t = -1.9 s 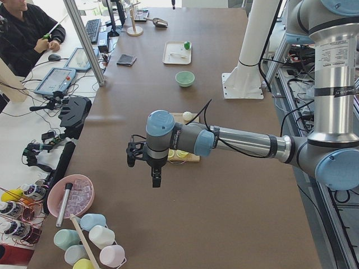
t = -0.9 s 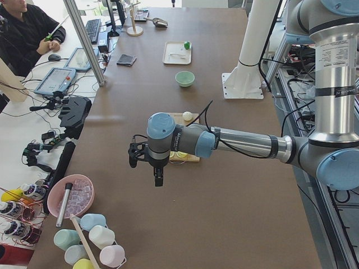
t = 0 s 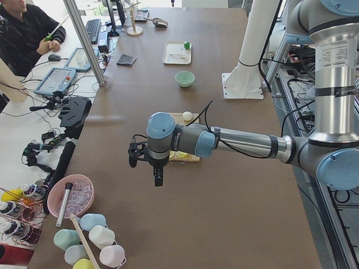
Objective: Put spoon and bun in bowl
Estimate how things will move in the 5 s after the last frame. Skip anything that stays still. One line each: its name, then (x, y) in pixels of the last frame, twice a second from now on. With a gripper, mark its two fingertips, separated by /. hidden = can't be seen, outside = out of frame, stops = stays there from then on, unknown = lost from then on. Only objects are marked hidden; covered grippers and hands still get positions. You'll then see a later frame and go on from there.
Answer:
robot's left gripper: (158, 184)/(157, 164) (157, 182)/(156, 163) (148, 169)/(151, 150) (144, 155)/(149, 137) (142, 146)/(147, 128) (145, 134)/(151, 118) (149, 119)/(155, 105) (150, 114)/(156, 100) stops
robot's right gripper: (173, 6)/(173, 1) (173, 6)/(173, 1) (170, 4)/outside (166, 9)/(165, 4) (164, 23)/(164, 18) (166, 33)/(167, 29) (167, 43)/(169, 38) (172, 51)/(175, 45) (175, 55)/(177, 49) (175, 55)/(177, 51) (175, 54)/(175, 53)

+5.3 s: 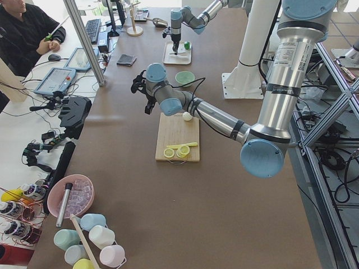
white spoon: (179, 54) (177, 49) (177, 49) (177, 51) (178, 52) (177, 56) (177, 60) (176, 64) hidden hidden hidden
white bun: (187, 116) (187, 116) (187, 116) (187, 116) (187, 116) (185, 111) (181, 104) (177, 98) (173, 96) (173, 91) (177, 81)
robot's left gripper: (150, 108)/(157, 94) (162, 104)/(167, 92) (173, 112)/(178, 101) (182, 117)/(186, 107) (186, 117)/(189, 111) (187, 112)/(188, 110) (182, 103)/(183, 101) (177, 97)/(177, 96) (172, 95)/(172, 94) (170, 93)/(170, 92) (173, 80)/(173, 79)
robot's right gripper: (174, 51)/(174, 50) (172, 47)/(172, 47) (171, 49)/(171, 49) (172, 51)/(172, 51) (172, 52)/(172, 51) (172, 52)/(172, 52) (173, 58)/(173, 58) (172, 67)/(173, 67) (176, 72)/(176, 71) (176, 73)/(177, 70) (170, 60)/(173, 56)

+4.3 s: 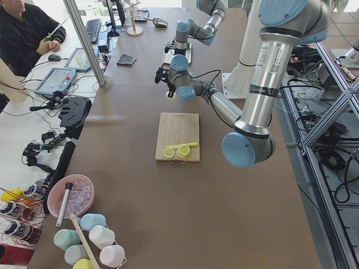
white bun: (171, 95) (175, 85) (180, 76) (184, 75) (188, 77) stops
robot's left gripper: (170, 95)/(171, 94) (170, 86)/(170, 85) (178, 74)/(179, 73) (185, 73)/(185, 72) (184, 74)/(185, 70) (171, 79)/(174, 68) (145, 96)/(151, 88) (130, 141)/(139, 128) (138, 178)/(145, 160) (148, 196)/(152, 176) (150, 197)/(153, 177)
robot's right gripper: (177, 73)/(177, 73) (174, 68)/(176, 63) (168, 51)/(170, 47) (167, 45)/(168, 40) (166, 41)/(166, 37) (162, 27)/(162, 23) (164, 16)/(163, 11) (170, 5)/outside (174, 6)/(174, 1) stops

